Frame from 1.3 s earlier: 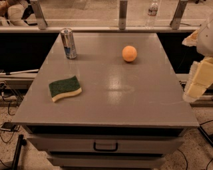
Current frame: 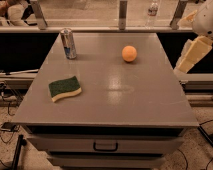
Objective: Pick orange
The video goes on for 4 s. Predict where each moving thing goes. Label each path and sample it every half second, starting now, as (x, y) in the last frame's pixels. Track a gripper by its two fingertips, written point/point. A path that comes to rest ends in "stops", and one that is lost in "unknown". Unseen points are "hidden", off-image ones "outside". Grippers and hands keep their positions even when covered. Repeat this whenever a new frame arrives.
robot gripper: (177, 72)/(178, 24) (163, 64)/(170, 24) (152, 59)/(161, 26) (143, 58)/(152, 29) (136, 60)/(143, 34) (130, 62)/(137, 37) (128, 60)/(133, 41) (126, 58)/(129, 45) (125, 57)/(127, 46)

